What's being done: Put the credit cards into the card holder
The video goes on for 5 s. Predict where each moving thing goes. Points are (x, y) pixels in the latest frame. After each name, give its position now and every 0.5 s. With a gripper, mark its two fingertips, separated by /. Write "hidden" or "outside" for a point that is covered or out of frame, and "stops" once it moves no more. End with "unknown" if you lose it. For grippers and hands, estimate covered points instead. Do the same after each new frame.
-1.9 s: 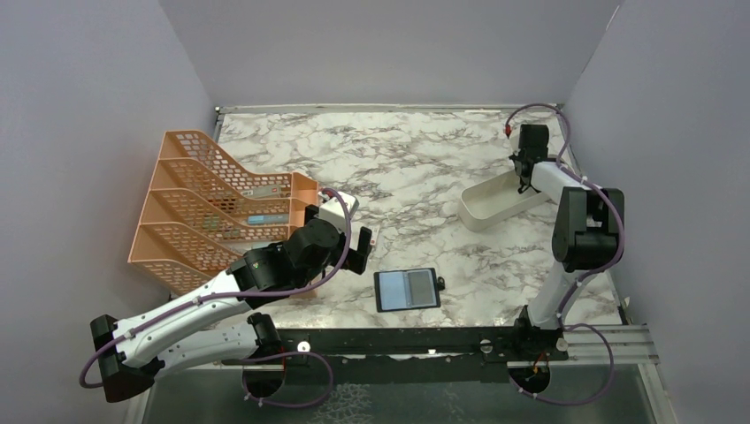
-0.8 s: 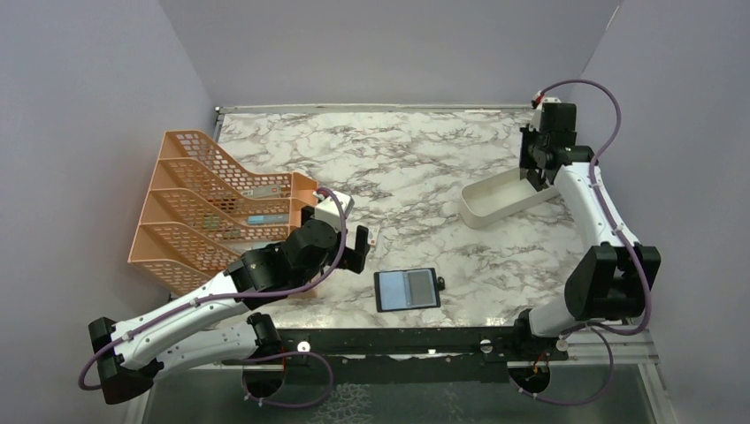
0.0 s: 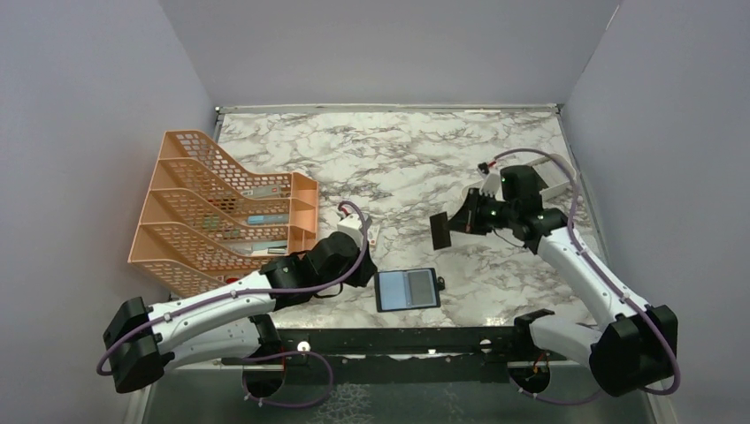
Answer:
black credit card: (441, 231) (421, 269) (413, 285) stops
robot's left gripper: (373, 267)/(376, 268) (381, 284)/(381, 284) (381, 288)/(381, 288) stops
robot's right gripper: (446, 226)/(446, 226) (423, 274)/(423, 274) (417, 278)/(417, 278) (419, 280)/(419, 280) (419, 283)/(419, 283) (419, 283)/(419, 283) (415, 282)/(415, 282) (414, 282)/(414, 282) (419, 279)/(424, 280) (415, 282)/(419, 283) (404, 287)/(408, 288)

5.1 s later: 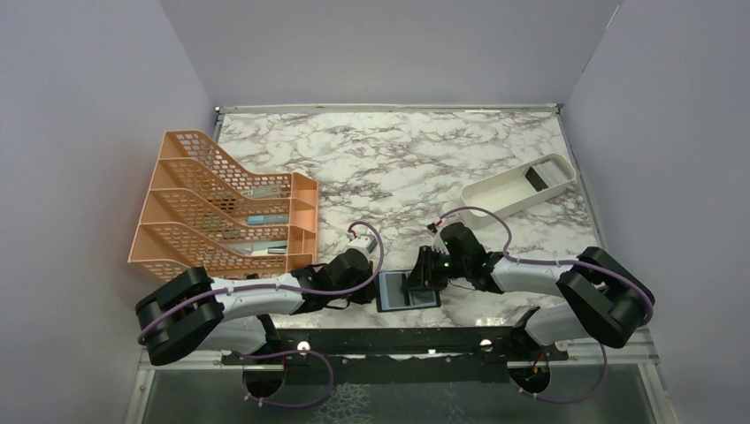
robot's left gripper: (378, 292)/(378, 292) (379, 292)/(379, 292) (379, 289)/(380, 289) (381, 287)/(388, 288) (381, 287)/(393, 286) (383, 287)/(396, 287) (386, 288)/(398, 287) (393, 285)/(406, 285) (409, 280)/(421, 281) (412, 280)/(424, 281) (402, 267)/(421, 271)
robot's right gripper: (403, 287)/(407, 288) (401, 289)/(403, 289) (403, 290)/(403, 290) (403, 290)/(403, 290) (403, 290)/(403, 290) (403, 290)/(403, 290) (404, 289)/(406, 289) (413, 276)/(417, 277) (433, 252)/(439, 252) (440, 251)/(447, 251) (443, 223)/(456, 222)

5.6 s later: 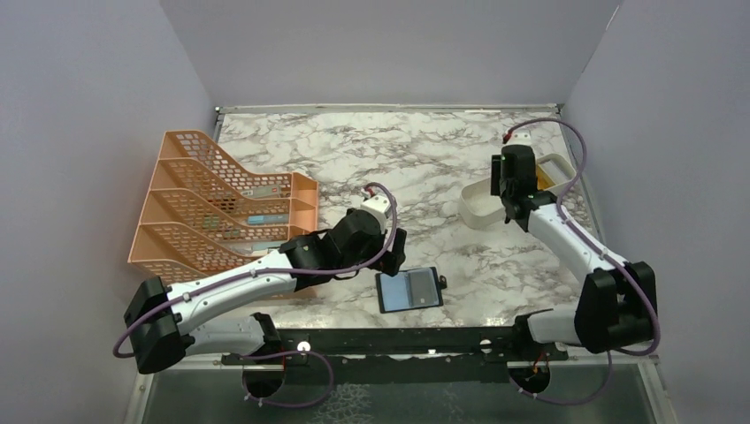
gold credit card: (543, 177) hidden hidden hidden hidden hidden hidden hidden hidden (430, 260) (424, 272)
robot's left gripper: (372, 241)/(403, 256) (357, 221)/(389, 240) (344, 216)/(376, 235) (338, 211)/(371, 228) (338, 211)/(370, 228) (339, 212)/(372, 229) (339, 213)/(372, 229) (349, 221)/(378, 234) (376, 258)/(376, 258) (380, 279)/(380, 279) (383, 282)/(383, 282)
robot's right gripper: (500, 180)/(515, 180) (524, 170)/(539, 167) (536, 176)/(551, 171) (544, 174)/(555, 170) (547, 170)/(554, 167) (542, 168)/(542, 168) (526, 165)/(526, 165) (514, 147)/(514, 147) (463, 202)/(463, 202) (433, 261)/(433, 261) (423, 274)/(423, 274)

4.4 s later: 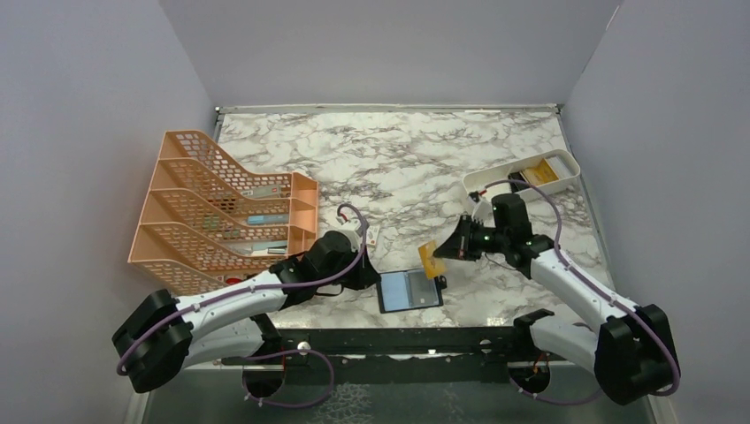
gold credit card: (431, 259) (425, 270) (419, 282) (416, 284) (414, 285) (413, 286) (412, 287) (410, 288) stops
robot's right gripper: (435, 254)/(435, 254) (424, 273)/(424, 273) (420, 276)/(420, 276) (419, 280)/(419, 280) (417, 280)/(417, 280) (415, 280)/(415, 280) (414, 281)/(414, 281) (412, 282)/(412, 282) (412, 280)/(416, 281) (418, 284)/(423, 285) (415, 286)/(418, 287)

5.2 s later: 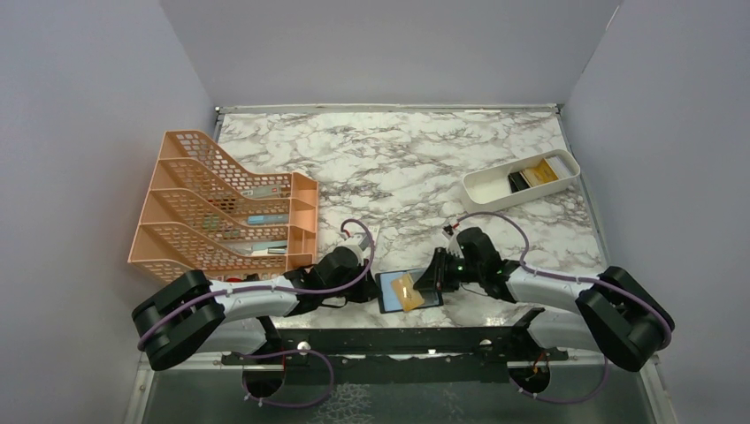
robot's right gripper: (415, 287)/(417, 287) (414, 287)/(414, 287) (419, 287)/(419, 287) (418, 288)/(425, 288) (418, 310)/(425, 310) (409, 315)/(416, 315) (396, 313)/(403, 312) (391, 311)/(399, 310) (401, 303)/(416, 300) (403, 298)/(419, 296) (393, 299)/(408, 298)

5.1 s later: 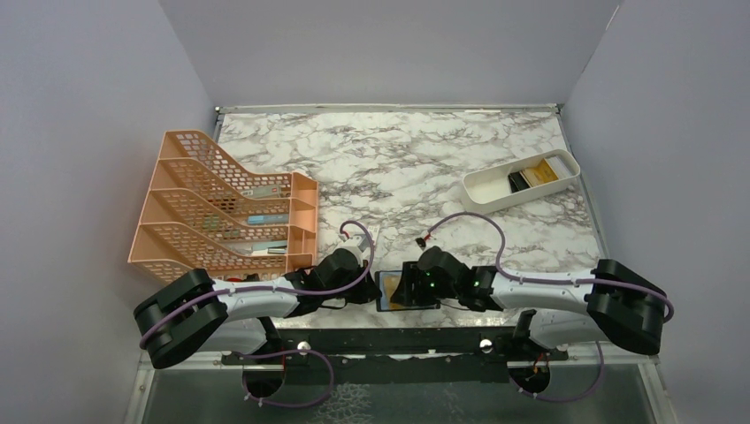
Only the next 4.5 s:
robot's right gripper: (392, 299)/(407, 298) (396, 298)/(409, 293) (391, 304)/(394, 286) (400, 304)/(397, 285) (402, 315)/(395, 296) (401, 317)/(395, 299) (404, 318)/(397, 300) (407, 315)/(401, 297) (405, 313)/(399, 295) (398, 308)/(394, 290)

